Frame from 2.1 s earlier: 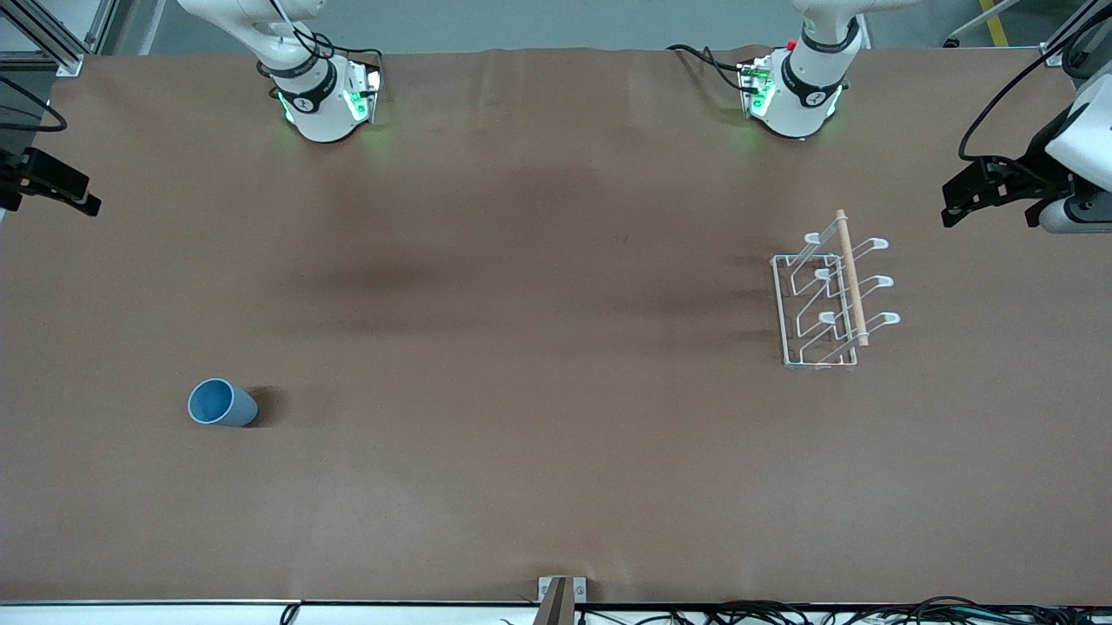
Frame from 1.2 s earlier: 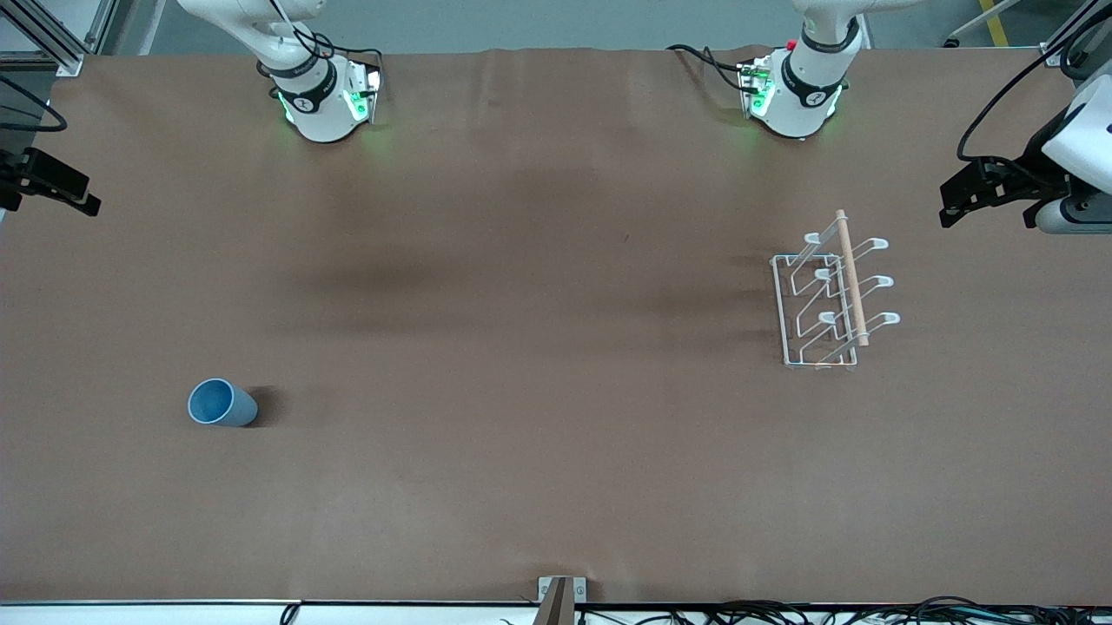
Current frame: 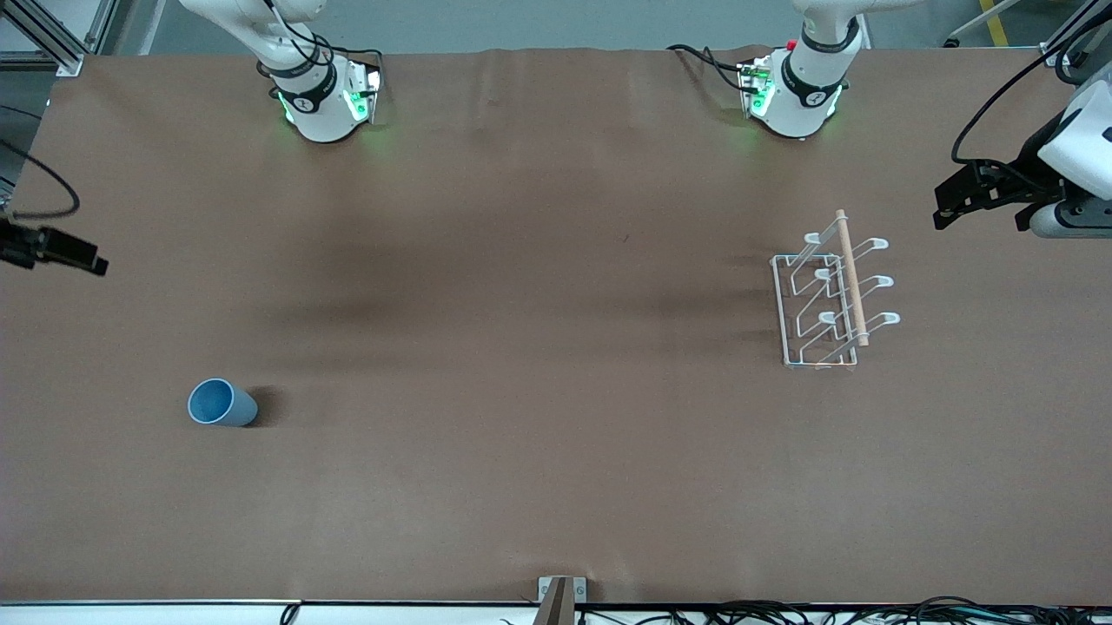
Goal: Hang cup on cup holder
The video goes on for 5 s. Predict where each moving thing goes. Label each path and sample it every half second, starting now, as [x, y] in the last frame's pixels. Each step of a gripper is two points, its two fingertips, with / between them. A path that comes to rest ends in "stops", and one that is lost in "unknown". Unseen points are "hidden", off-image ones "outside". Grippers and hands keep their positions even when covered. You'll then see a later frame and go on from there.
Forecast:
blue cup: [222, 403] [222, 403] [222, 403] [222, 403] [222, 403] [229, 391] [299, 365] [396, 332] [445, 296] [464, 294] [480, 297]
robot's left gripper: [940, 224]/[1016, 224] [940, 224]/[1016, 225] [940, 224]/[1017, 225] [942, 223]/[1019, 224] [935, 222]/[1012, 224] [934, 222]/[1011, 224] [881, 218]/[958, 228] [766, 222]/[839, 248] [655, 225]/[719, 264] [594, 209]/[654, 250] [535, 231]/[591, 273]
robot's right gripper: [37, 263]/[102, 270] [95, 336]/[149, 342] [136, 381]/[186, 386] [169, 395]/[212, 400] [188, 401]/[202, 402] [186, 398]/[189, 398] [257, 363]/[260, 363] [370, 339]/[372, 338] [423, 295]/[423, 294] [448, 300]/[448, 300] [466, 300]/[465, 300]

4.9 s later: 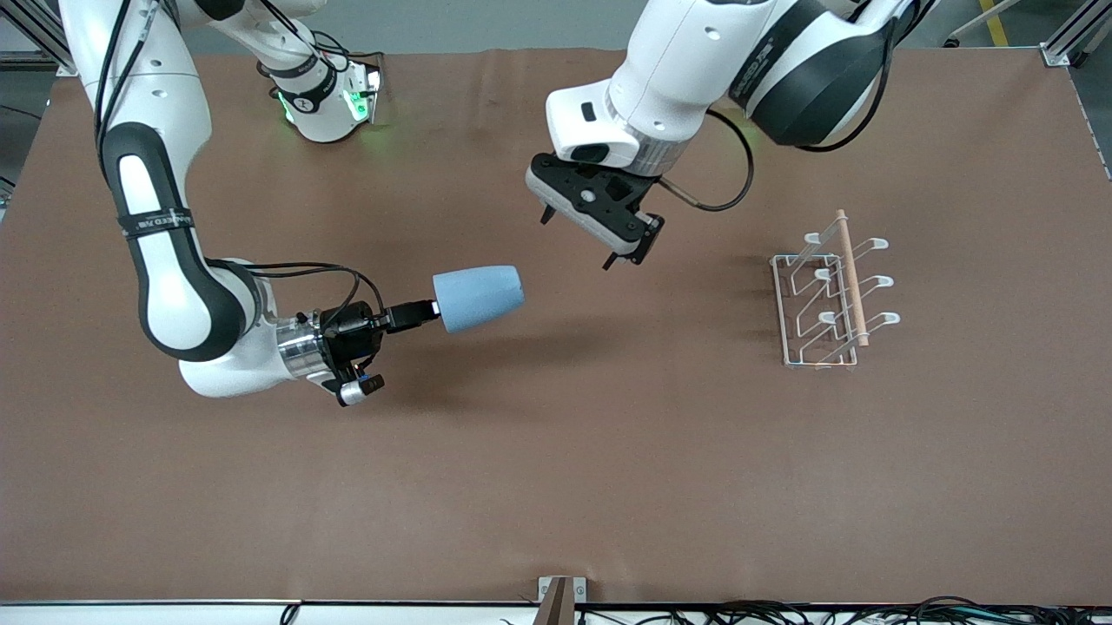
blue cup: [478, 297] [485, 297] [487, 298] [488, 299] [488, 301] [491, 304] [570, 333] [717, 335] [804, 326] [845, 319] [850, 309]
robot's left gripper: [546, 223]/[602, 265] [498, 243]/[551, 289] [487, 257]/[528, 306] [482, 263]/[519, 312] [480, 282]/[509, 325] [483, 285]/[508, 325] [563, 313]/[592, 351] [710, 316]/[741, 355] [807, 293]/[836, 332] [850, 290]/[875, 329] [854, 283]/[874, 322]
robot's right gripper: [463, 300]/[463, 300] [469, 300]/[469, 300] [473, 302]/[473, 302] [473, 303]/[473, 303] [474, 303]/[473, 303] [472, 305]/[471, 305] [438, 320]/[437, 320] [303, 338]/[318, 334] [168, 321]/[210, 316] [59, 296]/[124, 298] [23, 256]/[93, 260]

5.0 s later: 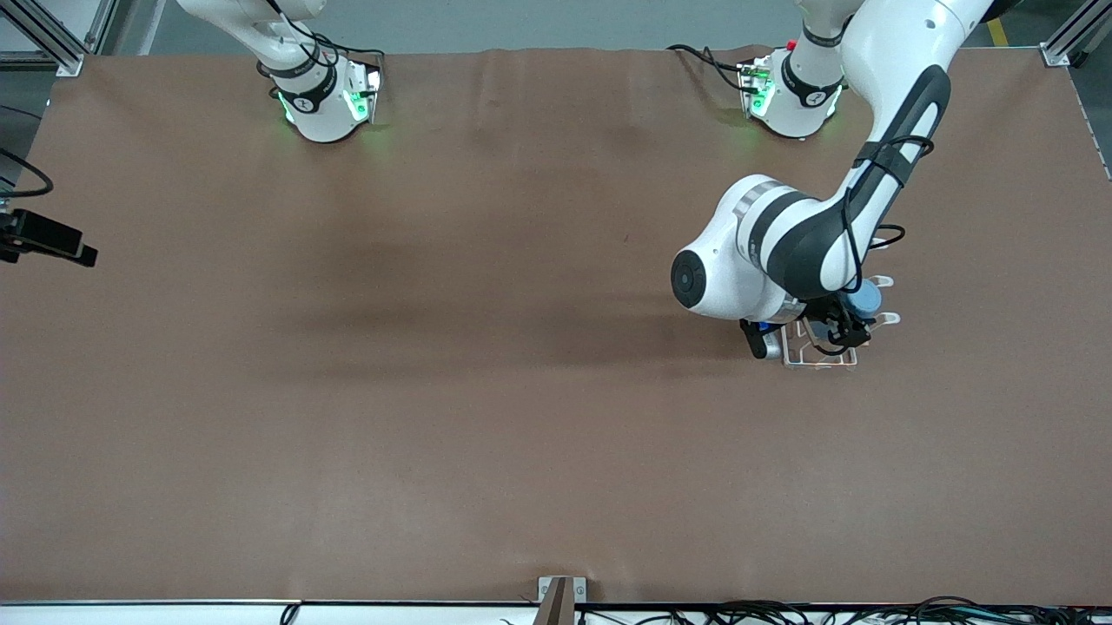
blue cup: [850, 309] [843, 311] [816, 329] stops
robot's left gripper: [854, 283]/[874, 322] [851, 286]/[869, 325] [834, 291]/[856, 333] [823, 299]/[853, 341] [791, 305]/[845, 336] [820, 284]/[896, 294] [855, 249]/[939, 252] [916, 217]/[998, 212] [937, 189]/[1014, 188] [944, 189]/[1019, 189] [947, 191]/[1024, 191]
robot's right gripper: [22, 255]/[92, 259] outside/[60, 219] [1, 216]/[77, 220] [17, 217]/[90, 222] [14, 214]/[87, 218] [7, 209]/[83, 215] [10, 202]/[85, 208] [0, 195]/[77, 202] stops

